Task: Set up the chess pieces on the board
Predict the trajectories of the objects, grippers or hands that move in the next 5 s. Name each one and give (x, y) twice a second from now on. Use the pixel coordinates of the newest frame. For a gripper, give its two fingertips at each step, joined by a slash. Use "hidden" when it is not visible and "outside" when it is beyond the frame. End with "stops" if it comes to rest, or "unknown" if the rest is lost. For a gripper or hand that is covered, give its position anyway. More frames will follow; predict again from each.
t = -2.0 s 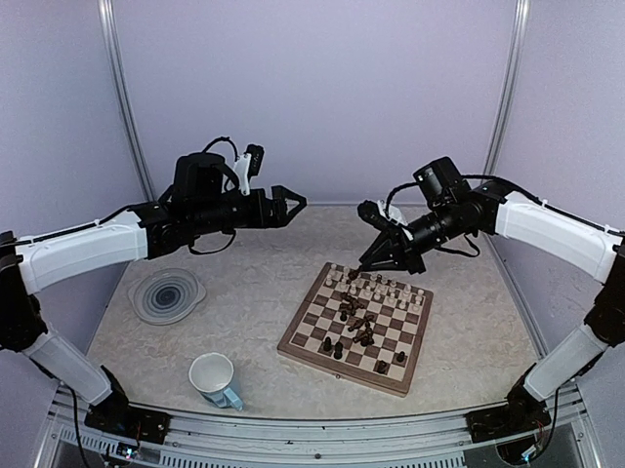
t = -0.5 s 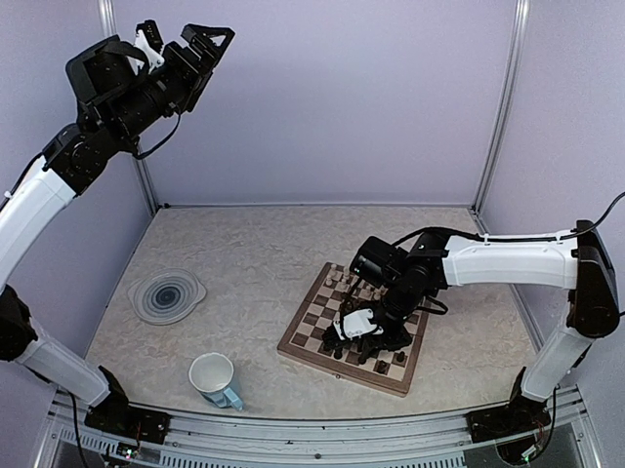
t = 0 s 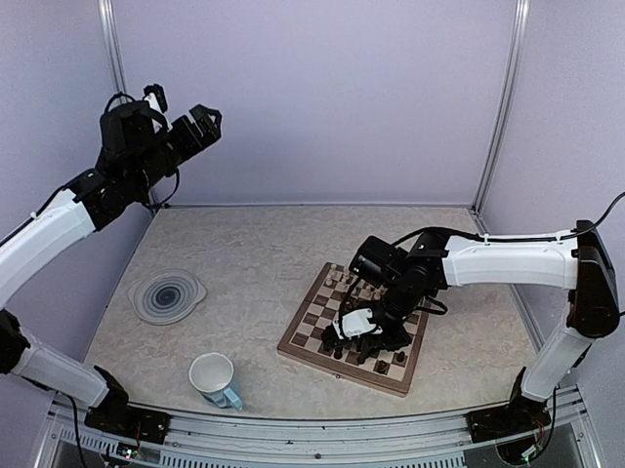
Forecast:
dark chess bishop: hidden hidden hidden hidden hidden (365, 321) (365, 321) (364, 321) (363, 321) (364, 312) (363, 298)
dark chess pawn: hidden hidden hidden hidden hidden (353, 327) (353, 327) (352, 327) (351, 328) (352, 317) (350, 301)
robot's left gripper: (186, 137)/(220, 115) (161, 173)/(195, 161) (161, 169)/(194, 158) (164, 170)/(196, 159) (174, 173)/(204, 166) (255, 201)/(274, 206) (295, 257)/(310, 268) (298, 262)/(312, 273) (299, 263)/(313, 274) (302, 265)/(316, 276) (326, 289)/(337, 299)
robot's right gripper: (362, 357)/(360, 353) (352, 354)/(350, 351) (352, 358)/(350, 354) (355, 360)/(349, 348) (366, 339)/(358, 320) (386, 318)/(385, 306) (377, 328)/(375, 316) (371, 322)/(368, 307) (368, 322)/(366, 315) (375, 315)/(374, 311) (374, 300)/(374, 297)

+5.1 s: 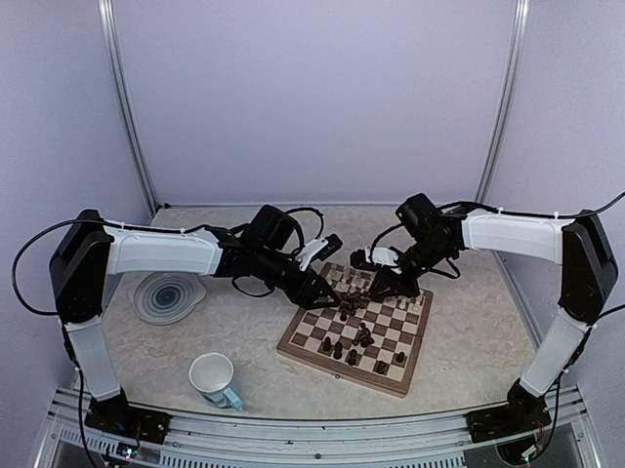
dark chess bishop: (362, 295) (361, 296) (359, 296) (359, 266) (359, 255) (359, 254) (361, 253) (372, 250) (371, 310) (368, 349) (369, 359)
dark chess pawn: (350, 297) (349, 298) (348, 299) (348, 270) (348, 261) (348, 260) (343, 258) (328, 252) (306, 238) stops
robot's left gripper: (329, 294)/(339, 304) (340, 299)/(347, 305) (343, 302)/(345, 303) (342, 277)/(343, 278) (342, 267)/(344, 269) (343, 267)/(344, 269) (343, 268)/(344, 270) (334, 264)/(336, 266) (298, 239)/(300, 240) stops
robot's right gripper: (373, 296)/(372, 293) (368, 298)/(367, 295) (367, 301)/(365, 292) (388, 252)/(387, 241) (372, 261)/(363, 259) (365, 258)/(360, 258) (360, 252)/(359, 252) (371, 245)/(371, 242) (377, 319)/(376, 316) (373, 352)/(371, 349) (373, 363)/(372, 359)

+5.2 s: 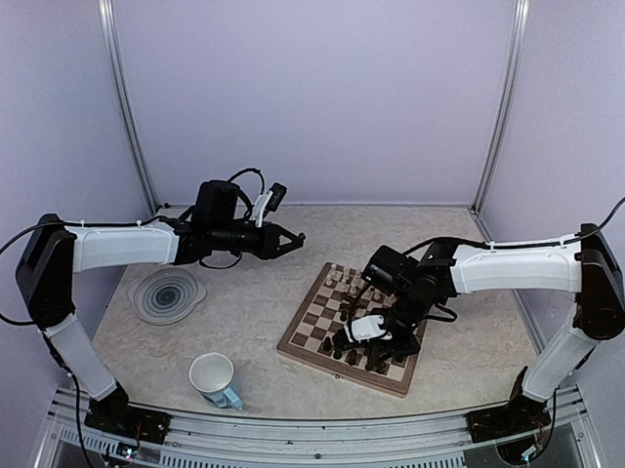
dark chess pawn: (302, 238) (304, 241) (305, 242) (313, 248) (329, 263) (336, 275) (337, 277) (342, 263) (352, 242) (352, 241) (337, 248)
robot's left gripper: (299, 242)/(301, 243) (301, 246)/(303, 247) (301, 245)/(304, 246) (312, 254)/(314, 255) (330, 267)/(332, 268) (334, 283)/(335, 284) (334, 284)/(336, 287) (314, 243)/(325, 250) (341, 228)/(354, 230) (351, 234)/(356, 235) (344, 242)/(347, 243)
robot's right gripper: (373, 363)/(371, 360) (371, 363)/(370, 359) (371, 365)/(368, 355) (357, 304)/(355, 287) (354, 268)/(354, 250) (339, 289)/(337, 269) (339, 286)/(337, 280) (355, 261)/(355, 256) (351, 253)/(351, 249) (352, 252)/(352, 248) (368, 261)/(368, 246)

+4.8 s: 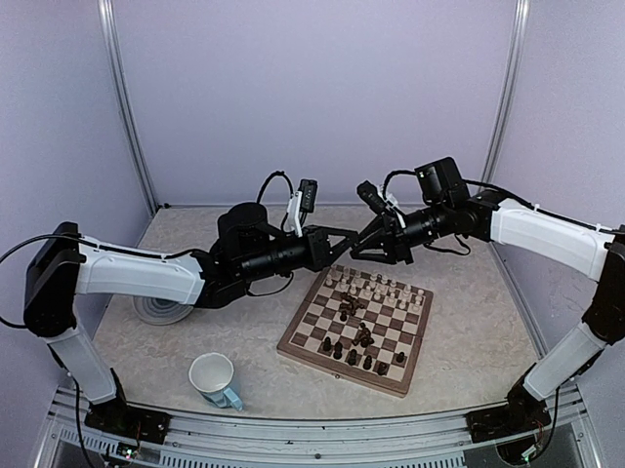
dark chess pawn: (353, 240) (313, 260) (297, 295) hidden hidden hidden hidden hidden hidden (306, 327) (306, 327)
robot's left gripper: (353, 235)/(355, 235) (312, 253)/(315, 254) (305, 309)/(308, 312) (308, 322)/(311, 324) (303, 312)/(307, 316) (307, 314)/(311, 317) (308, 317)/(313, 321) (308, 321)/(313, 324) (309, 322)/(313, 325) (304, 320)/(315, 329) (286, 226)/(302, 231)
robot's right gripper: (353, 254)/(353, 246) (397, 285)/(399, 267) (396, 286)/(400, 267) (397, 285)/(400, 266) (397, 286)/(400, 266) (396, 287)/(400, 267) (396, 288)/(399, 269) (396, 288)/(399, 269) (396, 288)/(399, 269) (395, 292)/(398, 273) (362, 304)/(360, 287)

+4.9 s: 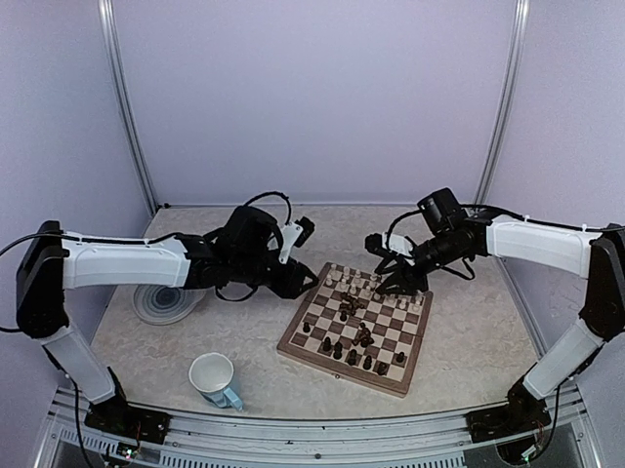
dark chess pawn: (344, 315) (344, 315) (340, 317) (333, 322) (323, 328) (320, 331) stops
robot's left gripper: (302, 273)/(316, 282) (258, 221)/(273, 223) (261, 219)/(276, 222) (262, 220)/(277, 223) (263, 221)/(277, 224) (264, 222)/(279, 225) (265, 225)/(280, 228) (269, 231)/(284, 235) stops
robot's right gripper: (377, 292)/(377, 274) (350, 322)/(348, 307) (345, 321)/(344, 312) (334, 321)/(333, 319) (322, 327)/(321, 325) (320, 332)/(319, 329) (319, 332)/(317, 324) (366, 336)/(363, 326) (369, 344)/(366, 333) (363, 342)/(361, 336) (359, 336)/(358, 333)

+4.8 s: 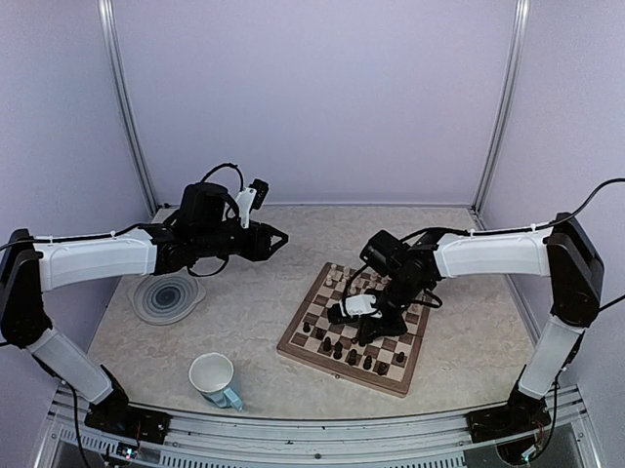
dark chess pawn: (362, 341) (360, 332) (383, 351) stops
robot's right gripper: (363, 341)/(362, 338) (361, 330)/(360, 328) (389, 353)/(388, 350) (386, 355)/(384, 351) (387, 358)/(383, 346) (373, 341)/(369, 323) (366, 350)/(362, 314) (373, 315)/(375, 275) (370, 323)/(372, 303) (367, 345)/(367, 326) (368, 335)/(368, 330)

